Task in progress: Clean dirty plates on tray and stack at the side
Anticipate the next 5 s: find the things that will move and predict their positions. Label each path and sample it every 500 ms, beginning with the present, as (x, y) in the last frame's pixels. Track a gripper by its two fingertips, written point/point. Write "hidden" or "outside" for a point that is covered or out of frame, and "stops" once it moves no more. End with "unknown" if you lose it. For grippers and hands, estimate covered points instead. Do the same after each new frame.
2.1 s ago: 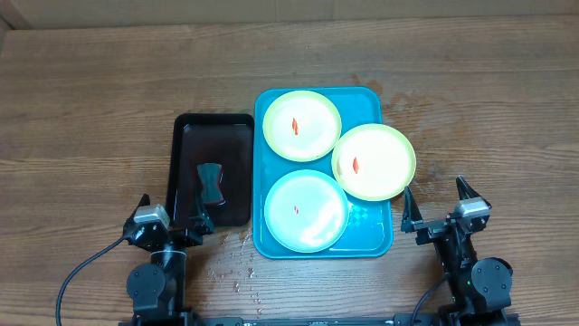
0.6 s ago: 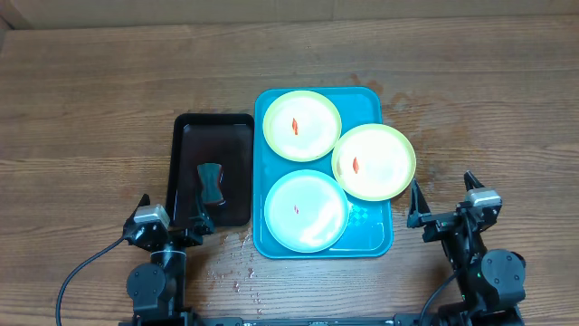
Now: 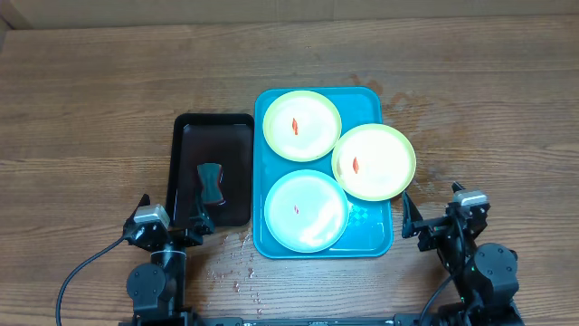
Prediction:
right gripper: (404, 192)/(455, 183) (406, 189)/(458, 180) (408, 187)/(461, 177) (415, 182)/(470, 174) (436, 176)/(498, 168) (413, 184)/(466, 175) (411, 185)/(463, 176) stops

